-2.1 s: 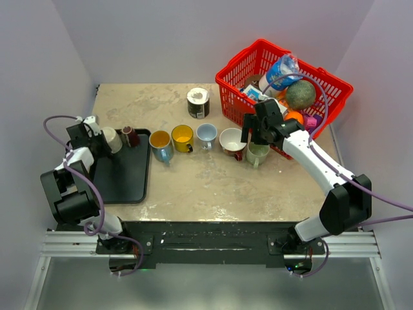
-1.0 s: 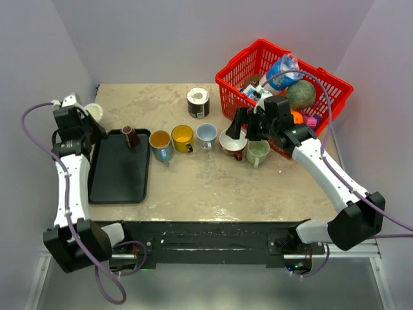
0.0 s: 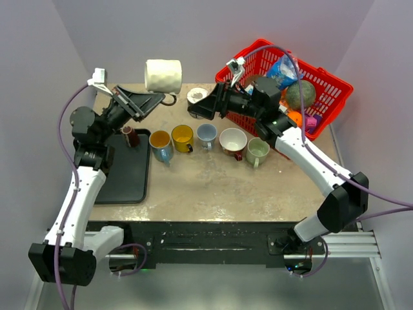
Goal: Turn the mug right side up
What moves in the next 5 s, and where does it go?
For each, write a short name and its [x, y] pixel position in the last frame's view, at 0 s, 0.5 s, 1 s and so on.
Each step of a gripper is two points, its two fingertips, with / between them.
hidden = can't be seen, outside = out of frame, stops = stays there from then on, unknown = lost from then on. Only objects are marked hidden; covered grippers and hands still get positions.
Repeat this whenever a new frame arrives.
cream mug with black handle: [163, 77] [178, 76] [175, 74] [174, 76] [178, 81] [211, 94] [236, 134] [252, 160] [276, 169] hidden hidden
robot's left gripper: [163, 95]/[163, 94] [177, 94]/[177, 94] [176, 93]/[176, 93] [176, 95]/[177, 95] [175, 99]/[182, 100] [140, 96]/[160, 93] [122, 107]/[145, 97] [117, 114]/[139, 103] [118, 116]/[140, 104] [121, 117]/[143, 106] [121, 121]/[142, 109]
robot's right gripper: [188, 108]/[197, 104] [178, 100]/[184, 97] [177, 96]/[178, 96] [178, 98]/[178, 98] [182, 102]/[183, 102] [214, 104]/[215, 104] [242, 150]/[244, 150] [257, 176]/[260, 176] [277, 182]/[280, 182] [275, 182]/[278, 183] [273, 185]/[276, 187]

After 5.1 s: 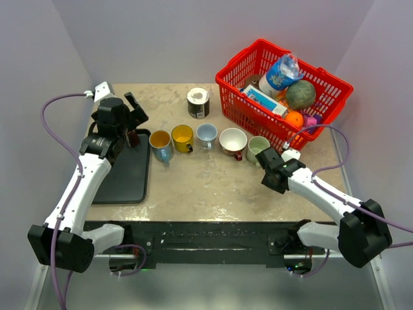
small brown patterned mug: [130, 136] [130, 136] [130, 136] [130, 136] [131, 138] [138, 138] [152, 120] [183, 120] [192, 123] stops
robot's left gripper: [121, 122]/[142, 110] [119, 131]/[140, 120] [114, 140]/[133, 128] [118, 142]/[133, 128] [123, 137]/[130, 130] [129, 141]/[138, 133] [140, 120]/[149, 115] [174, 116]/[178, 122] [183, 116]/[184, 122] [185, 114]/[186, 120] [185, 112]/[188, 119]
robot's right gripper: [269, 183]/[278, 187] [262, 167]/[284, 177] [259, 145]/[283, 153] [257, 141]/[282, 148] [258, 141]/[282, 147] [254, 140]/[278, 146] [220, 128]/[240, 129] [201, 107]/[214, 102] [199, 104]/[203, 93] [196, 105]/[197, 101] [197, 106]/[197, 105]

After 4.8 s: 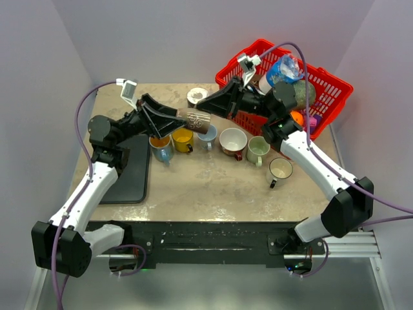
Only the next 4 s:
small brown patterned mug: [194, 120] [200, 133] [223, 160] [246, 175] [250, 182] [253, 183] stops
robot's left gripper: [186, 114]/[187, 120] [158, 94]/[176, 94] [141, 108]/[163, 104] [143, 111]/[164, 106] [144, 113]/[165, 108] [145, 114]/[166, 109] [145, 114]/[166, 109] [147, 112]/[168, 108] [133, 106]/[156, 103]
robot's right gripper: [197, 105]/[197, 105] [199, 113]/[200, 112] [222, 152]/[223, 151] [242, 168]/[243, 167] [245, 174]/[246, 173] [249, 174]/[250, 174] [243, 176]/[258, 169] [238, 144]/[262, 138] [261, 89]/[290, 91]

